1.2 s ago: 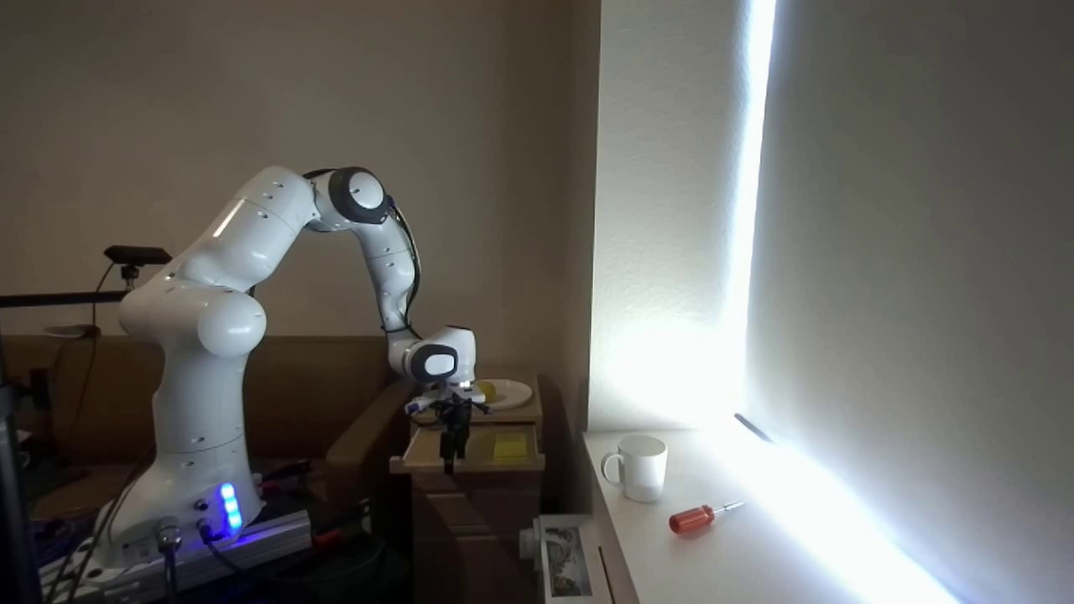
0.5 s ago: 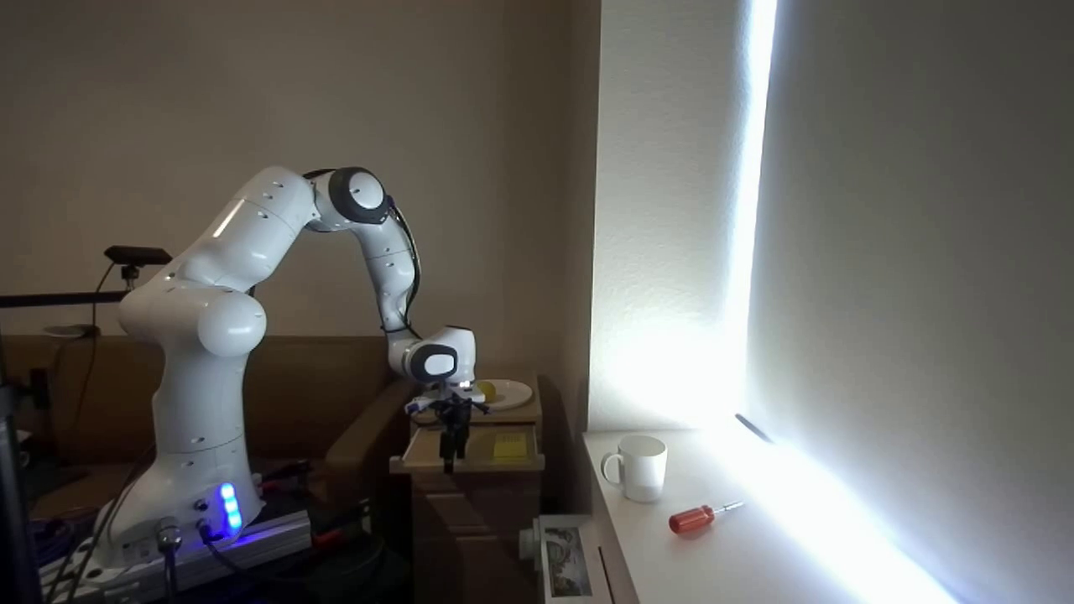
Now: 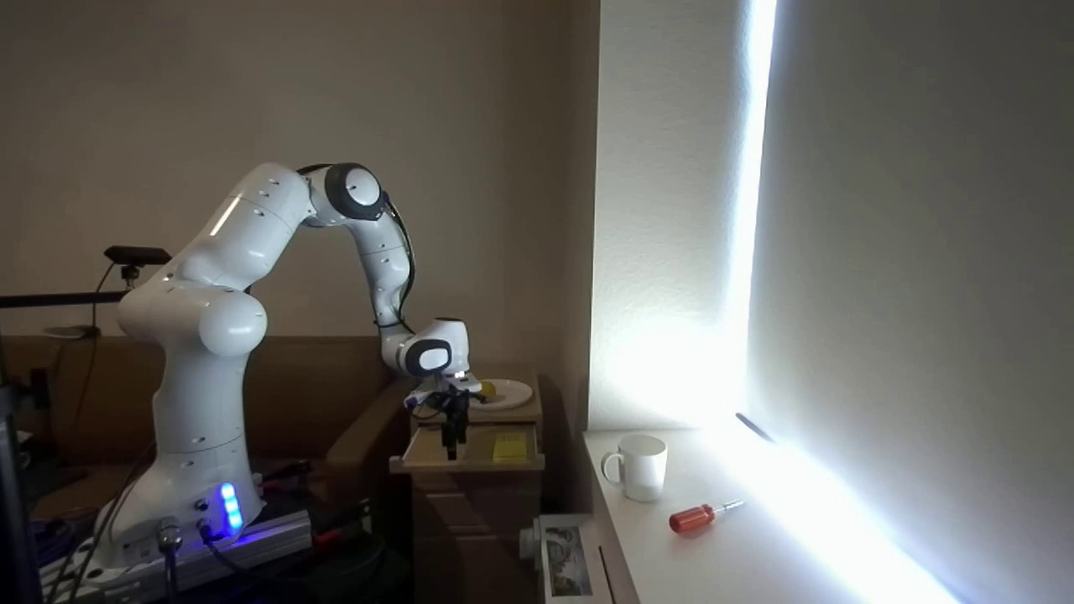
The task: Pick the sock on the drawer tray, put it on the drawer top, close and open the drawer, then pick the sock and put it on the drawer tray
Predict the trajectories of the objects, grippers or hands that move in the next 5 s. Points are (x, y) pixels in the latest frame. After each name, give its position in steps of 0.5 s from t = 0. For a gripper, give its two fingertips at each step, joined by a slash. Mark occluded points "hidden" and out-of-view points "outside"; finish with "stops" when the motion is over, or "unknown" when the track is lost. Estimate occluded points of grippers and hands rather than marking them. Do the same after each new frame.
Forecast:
gripper: (454, 459)/(462, 444) (439, 460)/(445, 444) (436, 436)/(440, 421) (421, 376)/(411, 365) (418, 355)/(406, 348) (420, 380)/(408, 373) (424, 379)/(414, 369) (433, 381)/(424, 372) (436, 392)/(429, 382) (447, 398)/(442, 390) (445, 399)/(443, 396)

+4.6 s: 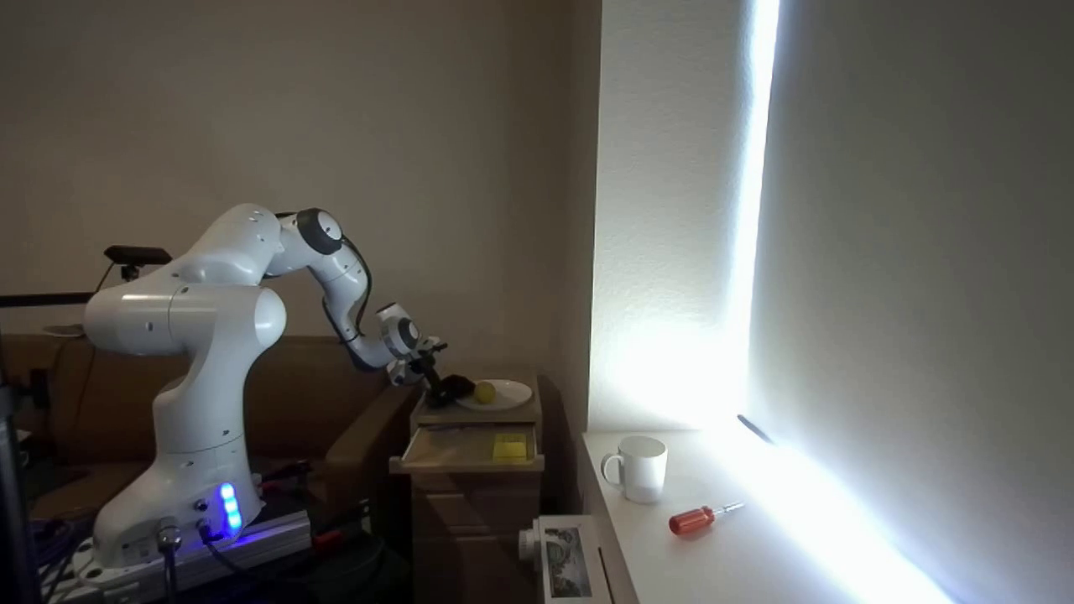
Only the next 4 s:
black sock: (450, 391) (448, 391) (441, 386) (441, 382) (435, 394) (456, 413) (477, 431) (451, 438) (451, 440)
gripper: (448, 399)/(443, 391) (441, 398)/(440, 396) (430, 376)/(430, 376) (437, 360)/(437, 360) (430, 370)/(430, 370) (446, 408)/(446, 408) (476, 421)/(476, 421) (441, 440)/(443, 439) (446, 434)/(455, 425)

